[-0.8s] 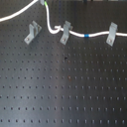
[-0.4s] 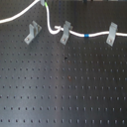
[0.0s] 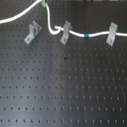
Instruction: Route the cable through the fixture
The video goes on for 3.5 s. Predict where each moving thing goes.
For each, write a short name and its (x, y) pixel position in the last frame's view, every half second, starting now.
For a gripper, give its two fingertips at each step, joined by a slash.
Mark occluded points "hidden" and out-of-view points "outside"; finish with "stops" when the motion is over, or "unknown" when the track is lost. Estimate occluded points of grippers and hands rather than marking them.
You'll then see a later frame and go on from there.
white cable with colored bands: (57, 31) (57, 29) (57, 27) (57, 26) (57, 25) (57, 25) (58, 26) (58, 26)
robot gripper: (43, 7)/(45, 6) (38, 9)/(40, 8) (33, 11)/(35, 10) (29, 13)/(31, 13) (27, 19)/(29, 19) (25, 26)/(27, 25) (25, 26)/(27, 25) (25, 25)/(28, 24)

